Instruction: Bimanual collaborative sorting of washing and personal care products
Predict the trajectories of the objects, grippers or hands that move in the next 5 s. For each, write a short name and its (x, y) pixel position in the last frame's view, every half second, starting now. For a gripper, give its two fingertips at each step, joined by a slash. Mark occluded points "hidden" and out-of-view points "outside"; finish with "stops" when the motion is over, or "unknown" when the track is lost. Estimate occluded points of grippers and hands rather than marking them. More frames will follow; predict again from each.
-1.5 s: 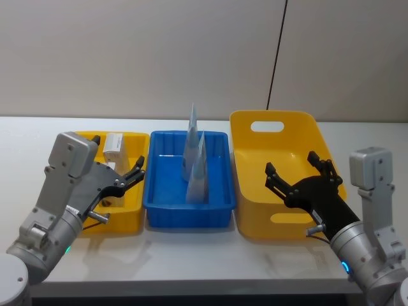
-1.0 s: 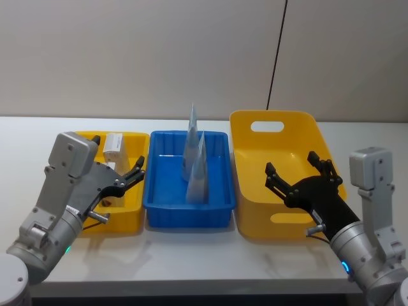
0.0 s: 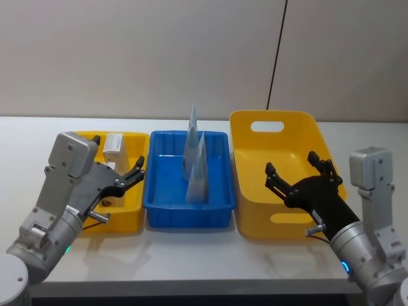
robot's left gripper: (99, 139)/(140, 159) (99, 139)/(140, 159) (98, 142)/(139, 162) (92, 157)/(132, 175) (86, 172)/(126, 183) (86, 175)/(126, 183) (84, 174)/(123, 180) (83, 174)/(121, 178) (83, 177)/(122, 180) (82, 179)/(120, 182) (88, 179)/(116, 181)

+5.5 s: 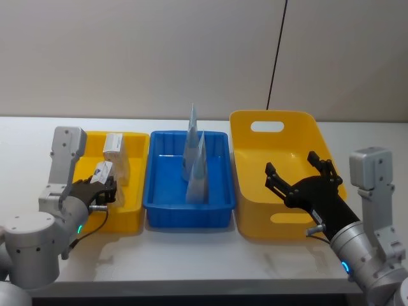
white marbled soap box: (107, 184) (109, 177) (118, 154) (132, 147) (150, 159) (169, 179) (193, 212) (206, 235) (213, 247) (214, 250) (214, 251)
robot's left gripper: (94, 179)/(109, 181) (97, 169)/(111, 171) (106, 140)/(120, 145) (122, 130)/(135, 139) (141, 138)/(151, 151) (162, 159)/(170, 174) (188, 190)/(192, 209) (206, 214)/(207, 234) (211, 221)/(211, 242) (212, 223)/(212, 245) (213, 224)/(212, 246)
robot's right gripper: (269, 165)/(310, 153) (269, 165)/(310, 153) (269, 165)/(310, 153) (269, 165)/(310, 153) (269, 165)/(310, 153) (269, 165)/(310, 153) (269, 165)/(310, 153) (269, 165)/(310, 153) (269, 165)/(310, 153) (263, 169)/(303, 154) (258, 185)/(293, 164)

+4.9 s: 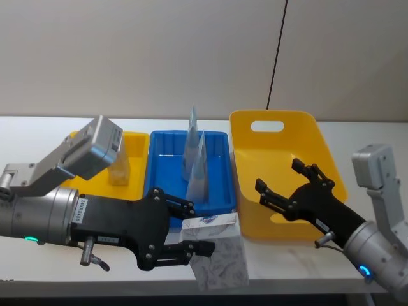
white marbled soap box: (214, 251) (215, 251) (215, 251) (215, 251) (215, 251) (215, 251) (215, 251) (215, 251) (213, 245) (213, 243) (218, 238)
robot's left gripper: (212, 224)/(212, 246) (213, 224)/(212, 246) (213, 224)/(212, 246) (213, 224)/(212, 246) (213, 224)/(212, 246) (213, 224)/(212, 246) (213, 224)/(212, 246) (213, 224)/(212, 246) (212, 223)/(212, 245) (212, 222)/(212, 245) (215, 213)/(214, 262)
robot's right gripper: (258, 180)/(294, 160) (263, 209)/(291, 180) (276, 249)/(293, 209) (286, 287)/(290, 236) (267, 283)/(272, 228) (245, 272)/(254, 217) (227, 270)/(237, 217) (213, 263)/(223, 214) (209, 252)/(215, 223) (210, 247)/(214, 228) (213, 242)/(217, 224)

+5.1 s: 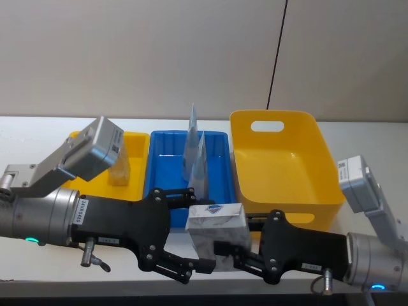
white marbled soap box: (219, 237) (237, 237) (252, 218) (268, 179) (286, 145) (299, 125) (295, 122) (286, 120) (278, 164) (276, 182) (277, 182)
robot's left gripper: (214, 211)/(213, 264) (205, 198)/(207, 254) (186, 168)/(199, 216) (174, 147)/(197, 185) (173, 146)/(200, 179) stops
robot's right gripper: (216, 241)/(220, 224) (233, 241)/(237, 225) (246, 223)/(252, 208) (260, 181)/(270, 170) (277, 146)/(290, 138) (292, 126)/(306, 121) (289, 123)/(303, 119) (280, 121)/(294, 118) (276, 118)/(294, 114) (267, 119)/(302, 111) (261, 121)/(300, 112)

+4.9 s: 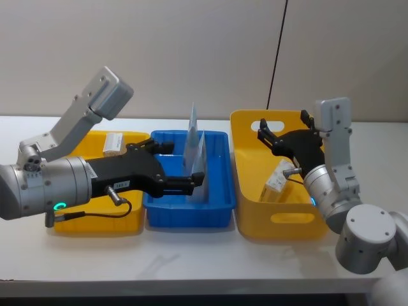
pale blue and white tube: (198, 171) (198, 171) (198, 171) (198, 171) (198, 171) (198, 171) (198, 171) (200, 171) (203, 170) (206, 170) (210, 157)
robot's right gripper: (263, 120)/(303, 111) (245, 128)/(283, 117) (213, 144)/(248, 130) (184, 157)/(220, 142) (190, 148)/(228, 135) (186, 144)/(224, 130) (185, 152)/(222, 139) (188, 156)/(220, 145) (197, 155)/(212, 149) (203, 154)/(208, 152) (207, 138)/(211, 137)

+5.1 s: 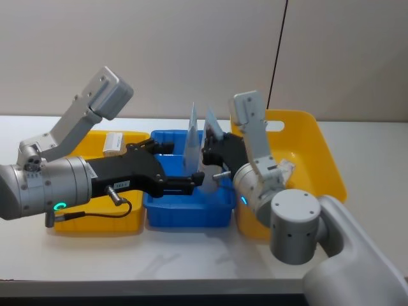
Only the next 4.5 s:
white marbled soap box: (277, 182) (277, 182) (277, 182) (278, 184) (281, 192) (284, 200) (287, 206) stops
pale blue and white tube: (211, 154) (229, 111) (251, 98) (271, 94) (281, 126) (291, 159) (300, 184) stops
robot's right gripper: (210, 132)/(214, 130) (232, 89)/(237, 88) (265, 59)/(269, 58) (274, 68)/(279, 68) (274, 77)/(278, 76) (267, 80)/(285, 76) (258, 84)/(293, 74) (252, 93)/(289, 80) (252, 115)/(286, 98) (252, 150)/(281, 127)

